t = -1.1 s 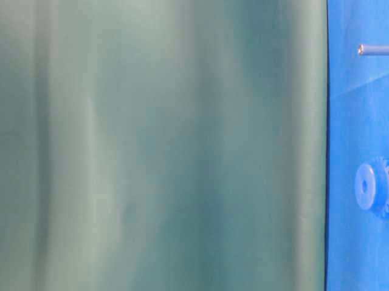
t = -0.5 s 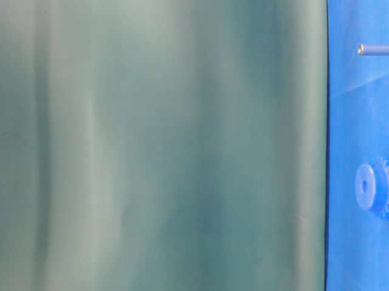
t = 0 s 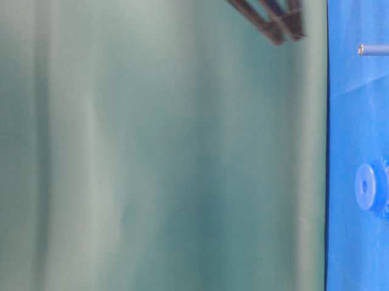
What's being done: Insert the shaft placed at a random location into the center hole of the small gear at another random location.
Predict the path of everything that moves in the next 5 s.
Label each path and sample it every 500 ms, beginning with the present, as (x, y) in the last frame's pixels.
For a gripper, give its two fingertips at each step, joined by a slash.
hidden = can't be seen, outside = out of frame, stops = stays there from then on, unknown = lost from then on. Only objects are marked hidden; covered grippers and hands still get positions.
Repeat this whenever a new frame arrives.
light blue shaft with metal tip: (382, 50) (382, 50) (382, 50) (384, 51) (355, 59) (323, 68) (320, 151) (310, 190) (330, 190) (365, 188) hidden
black robot gripper: (298, 38)/(279, 42) (368, 51)/(344, 49) (375, 55)/(359, 55) (370, 56)/(364, 57) (339, 65)/(334, 65) (305, 74)/(301, 74) (304, 159)/(301, 158) (295, 197)/(291, 196) (314, 198)/(311, 197) (348, 197)/(344, 195) (363, 196)/(359, 195)

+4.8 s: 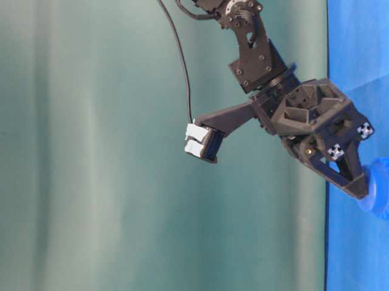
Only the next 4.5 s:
black robot gripper: (363, 196)/(359, 195) (364, 197)/(358, 194) (352, 197)/(335, 187) (256, 176)/(244, 168) (246, 113)/(234, 111) (234, 54)/(223, 58) (226, 19)/(215, 30) stops

